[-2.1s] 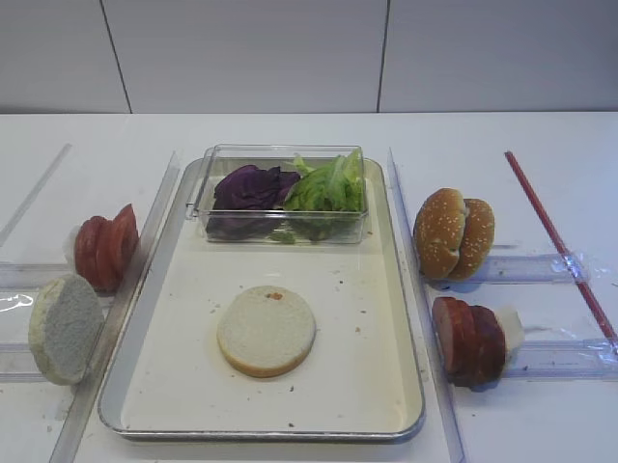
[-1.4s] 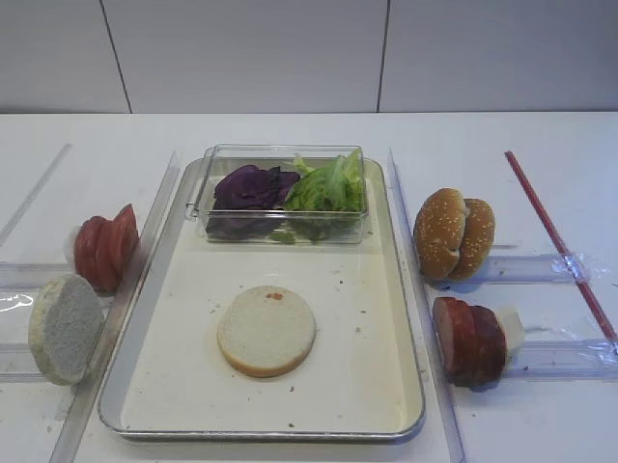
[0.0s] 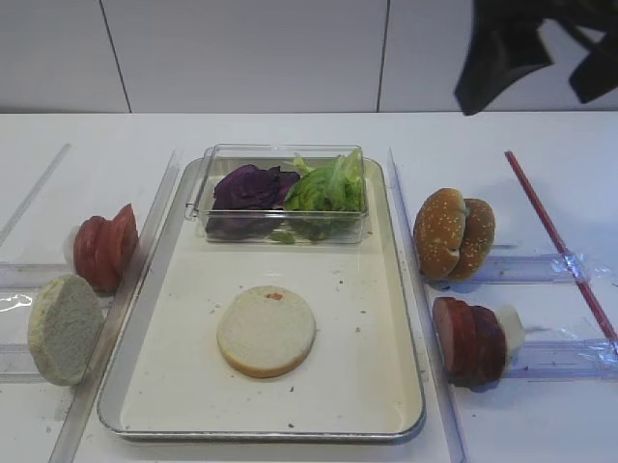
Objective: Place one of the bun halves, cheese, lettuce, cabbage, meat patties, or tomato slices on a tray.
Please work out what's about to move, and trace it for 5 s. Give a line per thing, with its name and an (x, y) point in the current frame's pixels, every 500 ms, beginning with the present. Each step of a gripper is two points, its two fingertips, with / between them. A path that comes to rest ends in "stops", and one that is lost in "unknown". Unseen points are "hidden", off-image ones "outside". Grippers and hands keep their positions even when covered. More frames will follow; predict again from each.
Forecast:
green lettuce leaf: (324, 188) (324, 188) (324, 188) (324, 188) (324, 188) (324, 188) (325, 189) (326, 194) (323, 190) (319, 179) (311, 157)
robot's right gripper: (473, 106)/(557, 95) (349, 123)/(426, 122) (313, 135)/(384, 138) (279, 137)/(341, 146) (279, 161)/(339, 169) (289, 173)/(344, 177) (300, 184)/(345, 186) (313, 192)/(330, 193) (314, 187)/(318, 188) (311, 154)/(315, 154) (310, 105)/(314, 106)

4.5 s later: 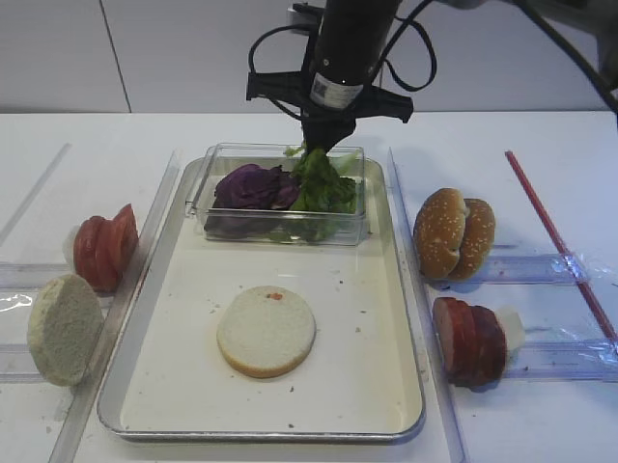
green lettuce leaf: (320, 179) (311, 157) (303, 135) (297, 192) (292, 274) (279, 320) (272, 330) (270, 330) stops
robot's right gripper: (311, 156)/(315, 156) (310, 107)/(315, 108) (295, 88)/(300, 89) (259, 188)/(264, 189) (284, 251)/(289, 251) (261, 313)/(265, 312) (248, 317)/(267, 315) (226, 302)/(284, 294) (212, 271)/(270, 264) (261, 186)/(318, 188) (403, 133)/(462, 133)

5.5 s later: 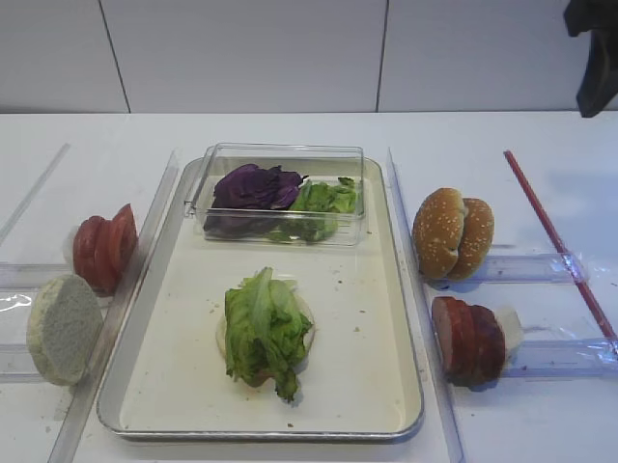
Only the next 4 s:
robot's right gripper: (593, 111)/outside outside outside outside stops

